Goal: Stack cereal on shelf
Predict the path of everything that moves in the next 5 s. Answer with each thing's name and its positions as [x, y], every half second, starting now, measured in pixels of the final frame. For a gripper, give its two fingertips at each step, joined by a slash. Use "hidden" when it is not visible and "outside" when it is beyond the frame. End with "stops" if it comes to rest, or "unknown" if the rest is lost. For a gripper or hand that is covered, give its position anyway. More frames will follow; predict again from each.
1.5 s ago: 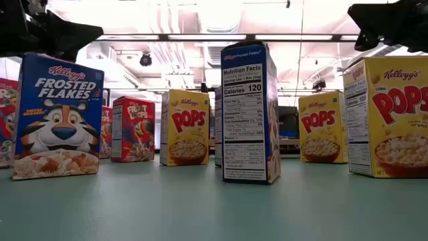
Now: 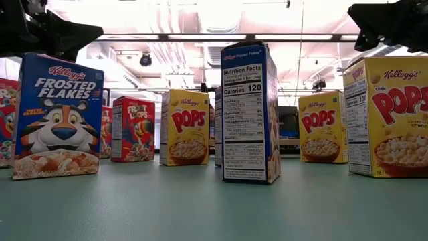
robot's left gripper: [102, 32]/[102, 32] [102, 32]/[102, 32] [102, 32]/[102, 32] [102, 32]/[102, 32] [102, 32]/[102, 32] [99, 22]/[99, 22] outside outside outside outside outside
robot's right gripper: [346, 20]/[345, 21] [346, 20]/[345, 21] [346, 20]/[345, 21] [346, 20]/[345, 21] [346, 20]/[345, 21] [329, 36]/[328, 37] [310, 20]/[310, 21] [279, 8]/[279, 10] [270, 14]/[271, 16] [288, 41]/[289, 42] [315, 69]/[316, 69]

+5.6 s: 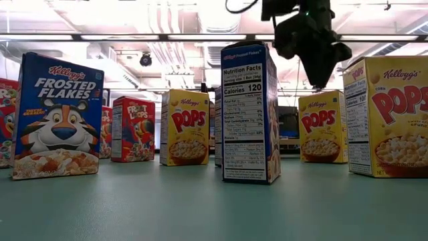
yellow Corn Pops cereal box: [324, 127] [324, 127] [322, 124] [320, 120] [294, 106] [261, 90] hidden hidden hidden hidden hidden
robot's right gripper: [314, 87]/[321, 90] [312, 91]/[321, 96] [315, 105]/[322, 109] [314, 102]/[317, 104] [289, 72]/[291, 75] [265, 68]/[265, 67] [263, 95]/[263, 93] [252, 96]/[251, 95] [249, 94]/[248, 92] [233, 93]/[233, 92] [232, 101]/[233, 101]

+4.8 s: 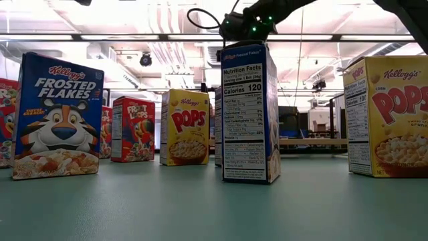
robot's right gripper: [232, 102]/[232, 102] [230, 95]/[230, 95] [233, 85]/[233, 85] [223, 80]/[223, 80] [232, 75]/[232, 75] [232, 74]/[232, 74] [245, 92]/[245, 92] [253, 98]/[253, 98] [248, 111]/[248, 111] [240, 116]/[240, 116] [237, 118]/[237, 118]

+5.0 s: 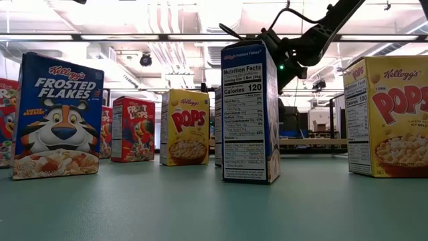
robot's right gripper: [237, 118]/[237, 118] [236, 128]/[236, 128] [236, 131]/[236, 131] [233, 134]/[233, 134] [234, 136]/[234, 136] [233, 134]/[233, 134] [231, 134]/[231, 134] [228, 128]/[228, 128] [226, 125]/[226, 125] [249, 104]/[249, 104] [258, 95]/[258, 95]

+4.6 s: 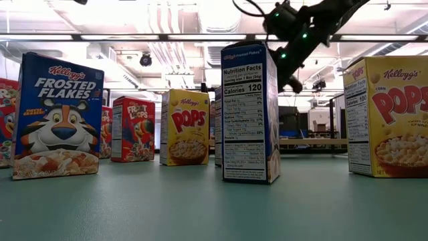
robot's right gripper: [255, 101]/[255, 101] [258, 99]/[258, 99] [250, 126]/[250, 126] [247, 123]/[247, 123] [243, 120]/[243, 120] [242, 127]/[242, 127] [236, 131]/[236, 131] [230, 128]/[231, 128] [224, 116]/[224, 116] [226, 115]/[226, 115] [233, 129]/[233, 129]

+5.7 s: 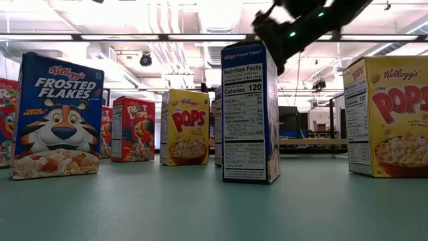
red Froot Loops cereal box: [133, 130] [133, 130] [133, 130] [133, 130] [133, 130] [133, 130] [133, 130] [133, 130] [133, 130] [135, 126] [139, 109]
robot's left gripper: outside outside [160, 17]/[160, 17] [172, 35]/[172, 35] [140, 71]/[140, 71] [131, 86]/[134, 84] [123, 99]/[134, 95] [125, 108]/[136, 105] [122, 114]/[132, 112] [124, 114]/[131, 112] [131, 94]/[137, 90]
robot's right gripper: [238, 77]/[238, 77] [266, 51]/[266, 51] [287, 27]/[287, 27] [305, 12]/[305, 12] [319, 4]/[319, 4] stops

